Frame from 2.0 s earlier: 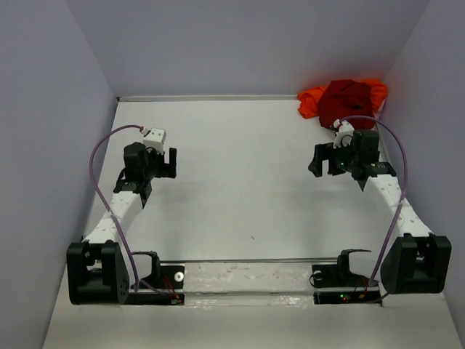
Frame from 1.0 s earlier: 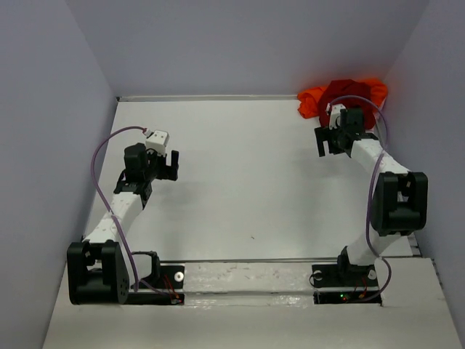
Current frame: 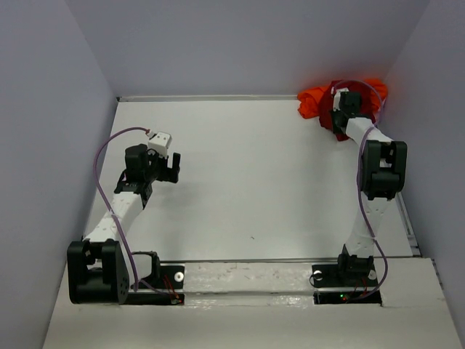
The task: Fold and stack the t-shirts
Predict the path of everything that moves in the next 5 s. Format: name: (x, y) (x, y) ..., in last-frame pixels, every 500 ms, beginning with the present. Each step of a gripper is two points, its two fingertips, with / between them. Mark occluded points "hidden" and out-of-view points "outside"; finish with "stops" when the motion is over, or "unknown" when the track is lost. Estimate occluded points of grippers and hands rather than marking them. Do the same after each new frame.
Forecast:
dark red t-shirt: (347, 108) (344, 129) (328, 154) (305, 167) (292, 166) (244, 143) (248, 166) (248, 170) stops
right gripper: (336, 133)/(340, 133) (344, 138)/(347, 139) (293, 161)/(296, 162) (261, 168)/(264, 169) (247, 153)/(251, 155) (267, 91)/(270, 94) (288, 138)/(291, 141) (295, 166)/(302, 166) (299, 191)/(308, 187) (300, 200)/(309, 196) (301, 201)/(309, 196)

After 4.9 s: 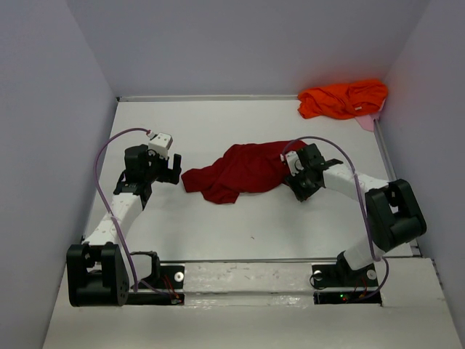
dark red t-shirt: (248, 170) (248, 170) (251, 170) (249, 170) (249, 170) (249, 170) (249, 170) (242, 168) (225, 168) (221, 160) (222, 160)
left gripper: (155, 150)/(178, 154) (155, 150)/(178, 154) (158, 153)/(180, 155) (164, 156)/(184, 154) (175, 157)/(181, 156) (179, 159)/(185, 157) (179, 158)/(185, 156) (168, 147)/(172, 147) (141, 129)/(144, 130) (113, 112)/(116, 113) (115, 110)/(117, 111)
right gripper: (301, 201)/(310, 196) (304, 198)/(307, 197) (301, 168)/(304, 169) (304, 173)/(307, 174) (305, 174)/(309, 174) (307, 174)/(310, 174) (307, 174)/(310, 174) (309, 153)/(312, 155) (323, 136)/(325, 139) (342, 124)/(344, 127) (336, 121)/(338, 123)

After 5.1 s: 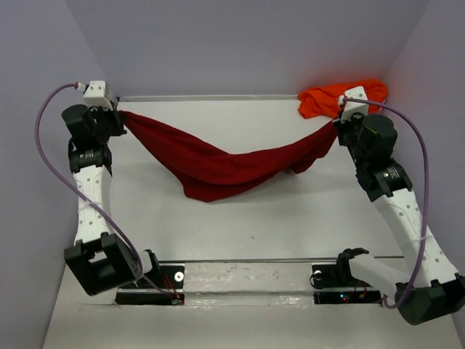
dark red t-shirt: (222, 161) (222, 165) (224, 188) (220, 181) stops
left gripper: (116, 111)/(119, 111) (123, 124)/(126, 124) (121, 111)/(126, 113) (112, 104)/(132, 100) (170, 143)/(189, 151) (195, 186)/(211, 201) (211, 202)/(223, 219) (218, 206)/(227, 221) (224, 212)/(229, 222) (225, 214)/(227, 219) (223, 213)/(225, 216)
right gripper: (333, 121)/(336, 123) (337, 132)/(339, 134) (352, 119)/(355, 120) (317, 132)/(320, 133) (316, 134)/(319, 135) stops

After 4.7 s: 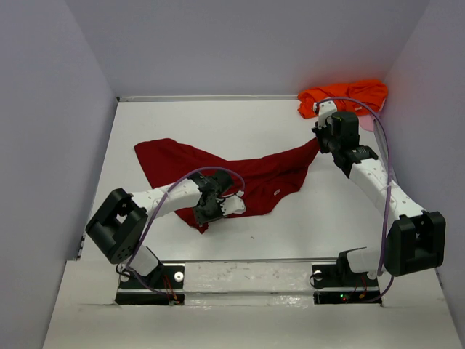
dark red t-shirt: (220, 181) (220, 181) (220, 181) (220, 181) (225, 179) (244, 172) (245, 160) (224, 160) (220, 157) (225, 142) (232, 149)
left gripper: (224, 214)/(225, 217) (223, 213)/(224, 216) (222, 212)/(224, 215) (221, 210)/(222, 213) (207, 191)/(208, 193) (157, 134)/(161, 135) (122, 120)/(125, 120) (89, 109)/(93, 110) (108, 95)/(112, 96) (93, 118)/(97, 119) (79, 105)/(83, 106)
right gripper: (316, 136)/(319, 137) (316, 136)/(318, 138) (315, 137)/(318, 138) (315, 137)/(318, 139) (320, 134)/(323, 135) (338, 119)/(341, 121) (357, 103)/(360, 106) (377, 91)/(379, 94) (346, 73)/(349, 76) (361, 100)/(364, 100) (389, 78)/(393, 76)

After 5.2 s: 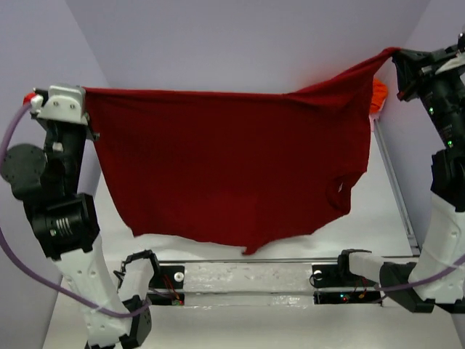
dark red t-shirt: (232, 160) (217, 151) (225, 161) (232, 172) (232, 171) (232, 171) (233, 175) stops
left gripper: (80, 88)/(84, 89) (115, 89)/(118, 90) (138, 105)/(141, 105) (161, 120)/(164, 121) (158, 117)/(161, 118) (157, 119)/(159, 119) (157, 128)/(160, 128) (159, 146)/(162, 147) (158, 160)/(161, 161) (156, 140)/(164, 140) (152, 114)/(162, 116)
right gripper: (392, 53)/(396, 51) (332, 63)/(333, 66) (310, 81)/(312, 84) (287, 100)/(290, 101) (293, 103)/(296, 105) (298, 106)/(301, 108) (303, 131)/(305, 132) (305, 145)/(308, 146) (305, 154)/(308, 155) (302, 164)/(310, 162) (299, 152)/(309, 149)

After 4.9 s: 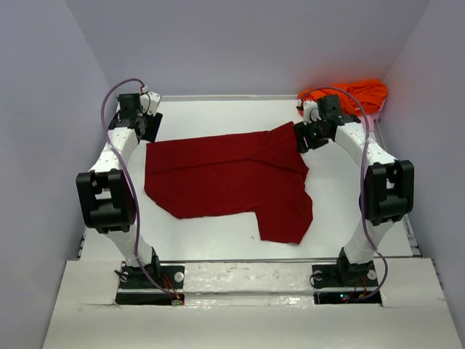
dark red t-shirt: (234, 177) (234, 177) (234, 175) (234, 167) (234, 161) stops
left gripper: (150, 113)/(161, 114) (156, 120)/(166, 121) (160, 124)/(171, 124) (162, 120)/(172, 120) (161, 113)/(171, 113) (149, 107)/(161, 109) (157, 145)/(168, 147) (159, 154)/(169, 156) (160, 157)/(169, 159) (161, 157)/(167, 158) (161, 156)/(165, 158)
right gripper: (301, 152)/(311, 149) (292, 152)/(302, 149) (286, 148)/(296, 145) (285, 138)/(295, 136) (289, 135)/(299, 133) (301, 149)/(312, 147) (311, 187)/(322, 182) (306, 185)/(317, 181) (304, 183)/(315, 180) stops

